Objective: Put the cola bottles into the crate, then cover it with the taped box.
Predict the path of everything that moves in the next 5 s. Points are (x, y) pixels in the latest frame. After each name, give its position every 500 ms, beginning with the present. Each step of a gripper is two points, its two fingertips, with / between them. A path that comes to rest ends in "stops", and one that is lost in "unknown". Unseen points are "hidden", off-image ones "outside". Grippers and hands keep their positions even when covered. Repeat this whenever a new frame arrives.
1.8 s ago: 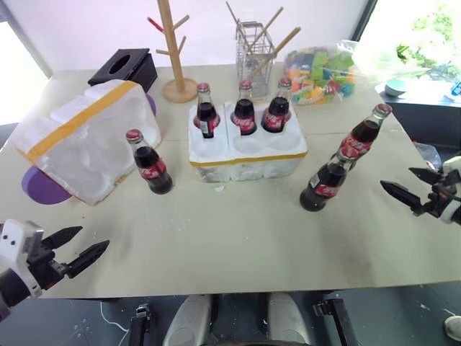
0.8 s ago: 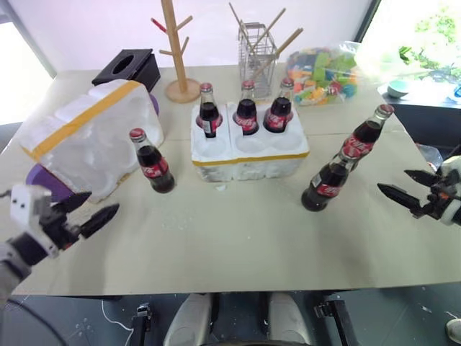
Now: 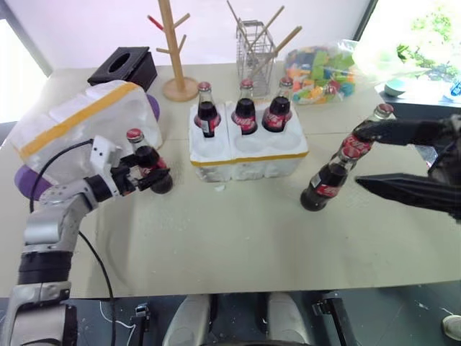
glass cola bottle: (150, 164) (146, 169) (215, 124) (252, 113) (246, 98) (224, 93) (202, 105) (208, 126) (209, 136) (207, 138) (205, 138)
glass cola bottle: (327, 181) (327, 181) (330, 181) (332, 181) (331, 180) (329, 179) (327, 178) (327, 178) (327, 178) (327, 178) (316, 155)
left gripper: (149, 154)/(171, 169) (152, 161)/(171, 176) (223, 121)/(237, 134) (259, 114)/(272, 127) (253, 100)/(266, 112) (232, 93)/(246, 105) (210, 105)/(225, 118) (213, 118)/(228, 138) (203, 92)/(212, 117) (203, 123)/(204, 154) (204, 150)/(205, 184)
right gripper: (353, 132)/(354, 180) (345, 134)/(336, 175) (343, 137)/(327, 174) (344, 136)/(325, 172) (343, 133)/(324, 169) (341, 131)/(322, 164) (341, 129)/(322, 159) (339, 133)/(321, 164) (358, 155)/(338, 182) (355, 176)/(331, 191) (328, 158)/(303, 167)

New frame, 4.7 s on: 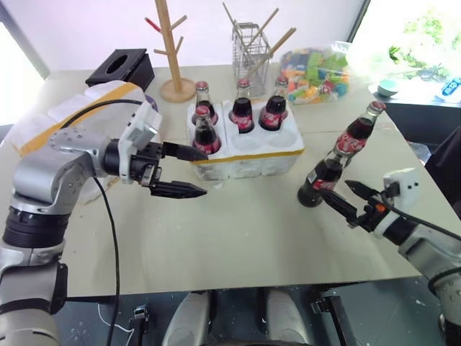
glass cola bottle: (207, 138) (204, 138) (201, 138) (199, 138) stops
glass cola bottle: (327, 178) (308, 140) (289, 102) (258, 92) (249, 107) (241, 123) (236, 133) stops
glass cola bottle: (355, 137) (352, 136) (349, 134) (347, 133) (346, 133) (344, 133) (343, 133) (343, 133) (322, 122) (298, 111) (285, 114)
white foam box with yellow tape: (84, 141) (81, 143) (78, 144) (76, 145) (74, 145) stops
left gripper: (209, 157)/(207, 192) (201, 146)/(204, 179) (193, 134)/(200, 166) (189, 127)/(200, 158) (200, 130)/(209, 161) (210, 132)/(218, 165) (216, 134)/(223, 167) (215, 135)/(222, 169) (208, 132)/(217, 166) (204, 130)/(213, 164) (179, 125)/(190, 160)
right gripper: (344, 181)/(318, 190) (317, 143)/(294, 152) (290, 105)/(270, 114) (254, 95)/(238, 103) (298, 113)/(277, 119) (343, 130)/(316, 135) (364, 137)/(335, 140) (341, 129)/(323, 134) (317, 121)/(300, 128) (291, 113)/(274, 122) (292, 111)/(274, 124)

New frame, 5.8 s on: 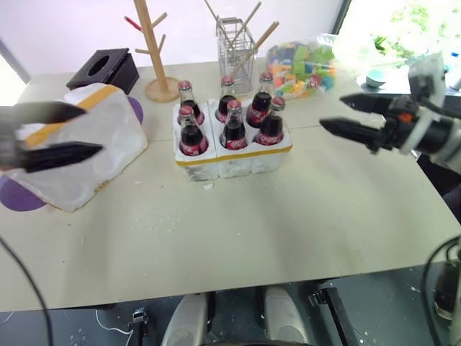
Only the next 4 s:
white foam box with yellow tape: (71, 146) (71, 146) (71, 146) (74, 144) (117, 93) (184, 11) (223, 48) (231, 81) (237, 107)
left gripper: (87, 110)/(104, 147) (29, 139)/(46, 172) (5, 170)/(19, 202) (16, 170)/(32, 193) (60, 123)/(70, 139) (119, 47)/(125, 59) (134, 68)/(142, 81) (131, 94)/(141, 109) (108, 115)/(135, 142)
right gripper: (339, 99)/(319, 122) (328, 107)/(311, 133) (319, 107)/(303, 134) (319, 111)/(303, 141) (324, 116)/(307, 146) (329, 123)/(312, 149) (332, 125)/(313, 149) (336, 127)/(316, 150) (341, 137)/(321, 160)

